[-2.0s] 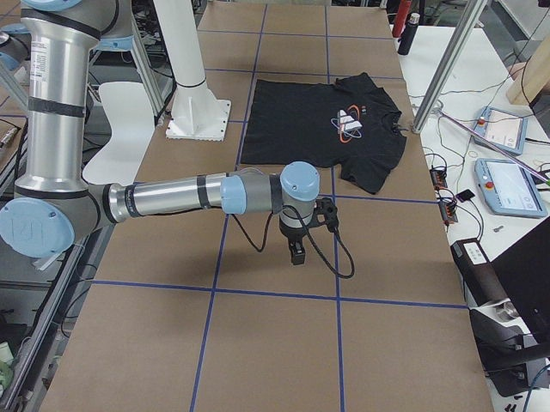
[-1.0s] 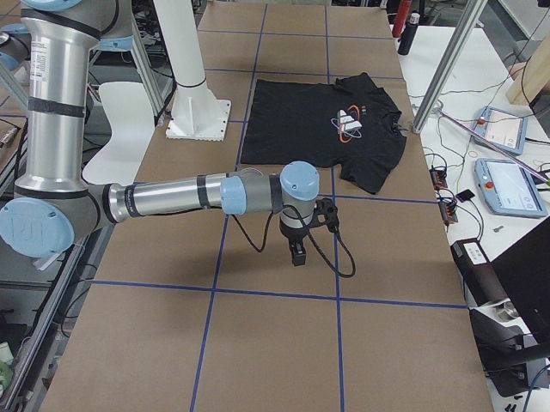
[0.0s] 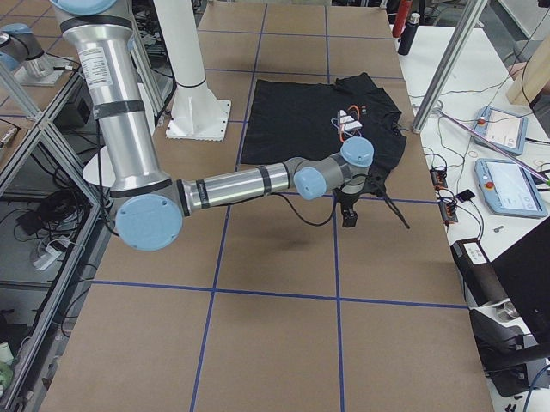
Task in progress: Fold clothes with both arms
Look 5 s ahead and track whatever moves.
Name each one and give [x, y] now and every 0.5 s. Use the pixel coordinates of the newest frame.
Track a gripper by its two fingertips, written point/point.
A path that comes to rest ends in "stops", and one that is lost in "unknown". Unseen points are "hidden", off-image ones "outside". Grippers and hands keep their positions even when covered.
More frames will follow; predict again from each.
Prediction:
robot's right gripper: [338, 202]/[346, 224] [363, 184]/[365, 203] [369, 180]/[368, 198] [374, 185]/[373, 199] [374, 186]/[373, 199] [373, 190]/[373, 197] [375, 190]/[375, 190] [373, 164]/[373, 164] [367, 139]/[367, 139] [368, 135]/[368, 135] [367, 132]/[366, 135]

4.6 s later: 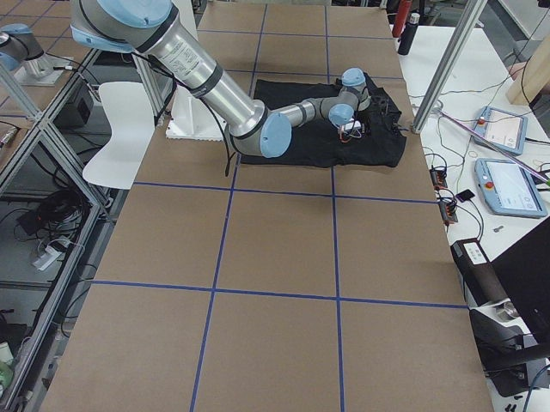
robot's left gripper: outside outside [325, 9]/[319, 14] [338, 35]/[333, 39] [354, 55]/[349, 61] [358, 65]/[355, 71] [359, 69]/[357, 73] [362, 71]/[361, 74] stops
robot's right gripper: [368, 134]/[368, 134] [366, 129]/[365, 134] [353, 111]/[350, 128] [332, 109]/[329, 128] [323, 111]/[320, 131] [322, 112]/[320, 132] [322, 113]/[319, 133] stops

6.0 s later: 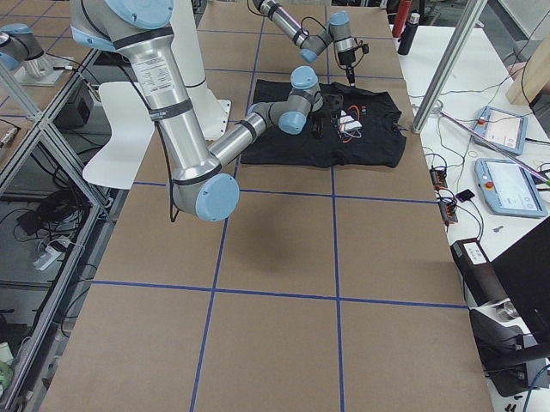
robot's left gripper: [353, 91]/[353, 92] [358, 93]/[359, 94] [354, 85]/[355, 87] [335, 73]/[335, 73] [321, 72]/[322, 71] stops
robot's right gripper: [324, 118]/[321, 137] [324, 119]/[321, 138] [321, 117]/[317, 137] [280, 137]/[271, 154] [249, 147]/[239, 163] [245, 153]/[234, 168] [245, 154]/[234, 167] [245, 153]/[235, 166] [245, 154]/[235, 166] [244, 157]/[237, 166] [241, 161]/[241, 161]

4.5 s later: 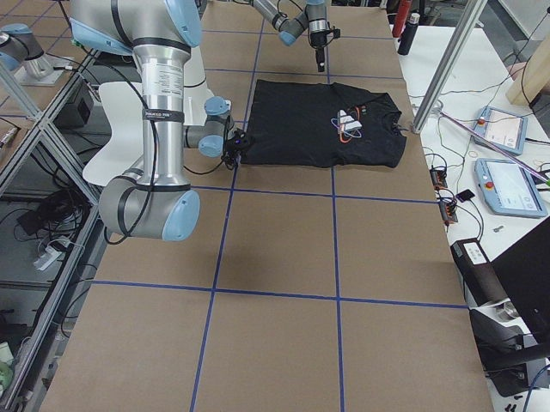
robot's left gripper: [320, 73]/[321, 73] [320, 73]/[321, 73] [320, 71]/[322, 71] [292, 71]/[296, 71] [273, 71]/[277, 74] [261, 78]/[266, 83] [255, 81]/[259, 87] [254, 81]/[257, 87] [253, 82]/[256, 86] [252, 83]/[254, 87] [250, 84]/[250, 84]
robot's right gripper: [244, 156]/[236, 166] [241, 161]/[241, 161] [241, 158]/[241, 158] [238, 157]/[238, 157] [235, 160]/[235, 160] stops

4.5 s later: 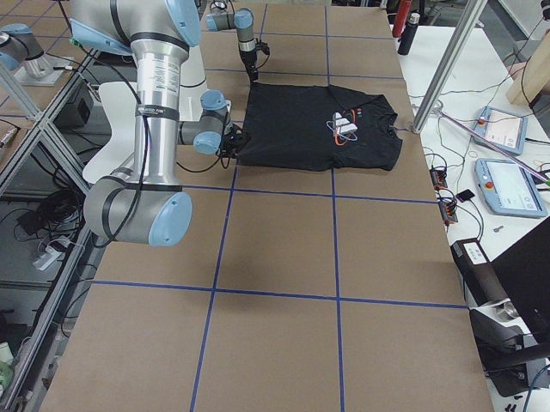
black printed T-shirt: [319, 128] [315, 127] [312, 125] [310, 125] [308, 125] [315, 127] [327, 128] [338, 130] stops
robot's left gripper: [252, 83]/[255, 87] [250, 84]/[250, 84] [246, 77]/[246, 77] [239, 74]/[239, 74] [242, 74]/[242, 74] [270, 68]/[270, 68] [311, 61]/[311, 61] [337, 55]/[338, 55] [353, 67]/[353, 67] [362, 72]/[363, 72] [364, 72]/[365, 73]
robot's right gripper: [233, 157]/[233, 157] [233, 157]/[233, 157] [229, 153]/[229, 153] [219, 148]/[219, 148] [227, 144]/[227, 144] [263, 143]/[263, 143] [309, 142]/[309, 142] [341, 151]/[341, 151] [358, 157]/[358, 157] [361, 159]/[361, 159] [367, 155]/[364, 158]

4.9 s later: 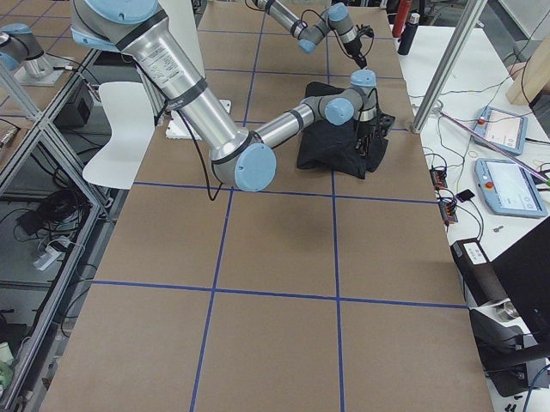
black printed T-shirt: [342, 130] [342, 130] [342, 130] [342, 130] [342, 130] [342, 130] [342, 130] [338, 133] [318, 139] [288, 143] [282, 143]
robot's left gripper: [364, 73]/[365, 73] [365, 70]/[367, 72] [367, 64]/[370, 66] [368, 62]/[371, 64] [367, 62]/[369, 64] [366, 62]/[368, 64] [365, 62]/[368, 64] [365, 62]/[368, 64] [365, 60]/[368, 62] [362, 59]/[365, 60] [353, 59]/[356, 59]
robot's right gripper: [365, 156]/[364, 158] [368, 141]/[361, 152] [334, 136]/[323, 152] [319, 144]/[309, 159] [313, 149]/[303, 164] [309, 156]/[301, 167] [305, 161]/[305, 162] [301, 161]/[301, 161] [276, 152]/[276, 152] [226, 137]/[226, 138] [212, 127]/[207, 136]

